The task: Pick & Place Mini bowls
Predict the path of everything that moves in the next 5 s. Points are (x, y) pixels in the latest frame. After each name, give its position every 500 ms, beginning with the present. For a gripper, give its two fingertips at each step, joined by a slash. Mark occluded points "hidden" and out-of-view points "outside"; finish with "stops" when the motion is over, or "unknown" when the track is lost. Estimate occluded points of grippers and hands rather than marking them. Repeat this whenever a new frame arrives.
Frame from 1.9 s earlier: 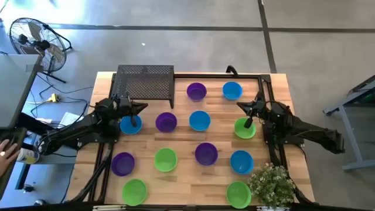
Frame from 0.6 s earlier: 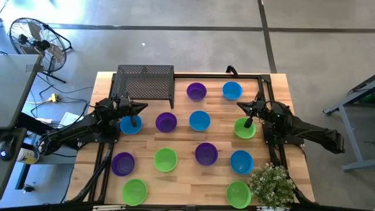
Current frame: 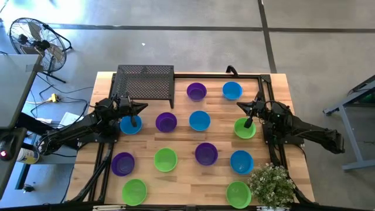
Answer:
blue mini bowl: (131, 124) (131, 124) (131, 124) (131, 124) (131, 124) (131, 124) (131, 124) (131, 124) (132, 123) (150, 105) (159, 79)
robot's left gripper: (148, 105)/(148, 105) (148, 105)/(148, 105) (147, 110)/(147, 110) (149, 108)/(149, 109) (150, 109)/(150, 109) (143, 123)/(144, 125) (138, 125)/(141, 129) (137, 128)/(141, 133) (140, 132)/(140, 132) (159, 116)/(159, 116) (165, 85)/(165, 85)

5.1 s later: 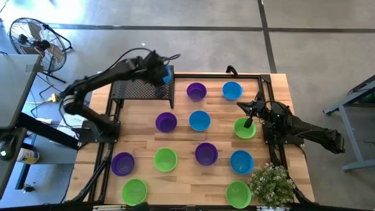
robot's left gripper: (165, 82)/(165, 82) (165, 77)/(165, 77) (164, 76)/(165, 77) (168, 73)/(170, 76) (169, 90)/(169, 91) (162, 93)/(162, 94) (163, 95)/(163, 96) (163, 105)/(163, 106) (161, 109)/(161, 109) (165, 121)/(165, 122) (166, 135)/(165, 141)

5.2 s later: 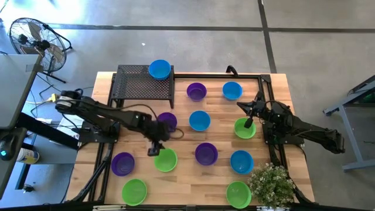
green mini bowl: (166, 159) (165, 159) (161, 151) (153, 114) (145, 86) (139, 72) (136, 73) (134, 76) hidden hidden (135, 77)
robot's left gripper: (166, 142)/(165, 149) (167, 147)/(167, 152) (162, 144)/(162, 144) (151, 103)/(151, 103) (131, 78)/(131, 78) (130, 69)/(130, 69) (127, 70)/(127, 70) (125, 71)/(127, 72) (130, 72)/(132, 73) (145, 86)/(145, 87) (138, 79)/(142, 84)

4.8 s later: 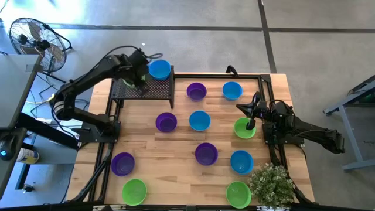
robot's left gripper: (139, 79)/(143, 84) (137, 84)/(140, 88) (138, 82)/(138, 82) (138, 75)/(138, 76) (139, 74)/(141, 76) (143, 67)/(146, 70) (146, 66)/(149, 70) (165, 69)/(166, 73) (171, 91)/(171, 94) (168, 117)/(168, 122) (168, 125)/(169, 132)

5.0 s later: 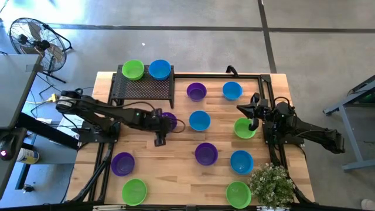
purple mini bowl: (166, 122) (167, 125) (166, 128) (166, 128) (166, 128) (166, 129) (167, 129) (165, 126) (153, 108) hidden hidden
robot's left gripper: (168, 125)/(169, 132) (168, 127)/(168, 133) (171, 130)/(170, 136) (170, 133)/(170, 133) (174, 133)/(174, 133) (172, 134)/(172, 138) (170, 139)/(171, 144) (169, 137)/(169, 137) (156, 118)/(156, 118) (149, 97)/(149, 97) (148, 93)/(149, 94)

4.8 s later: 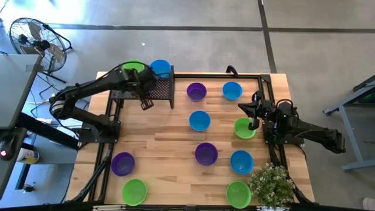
robot's left gripper: (148, 94)/(148, 94) (150, 93)/(151, 96) (164, 81)/(165, 85) (178, 88)/(178, 88) (180, 88)/(180, 88) (180, 90)/(180, 90) (183, 95)/(183, 95) (182, 102)/(182, 102) (181, 108)/(181, 108) (182, 112)/(182, 112) (182, 114)/(182, 114)
robot's right gripper: (238, 105)/(238, 105) (238, 105)/(238, 105) (236, 107)/(236, 107) (238, 100)/(238, 100) (238, 100)/(238, 100) (234, 104)/(234, 104) (232, 109)/(232, 109) (230, 112)/(231, 110) (246, 122)/(248, 120) (245, 119)/(248, 115) (244, 122)/(247, 118)

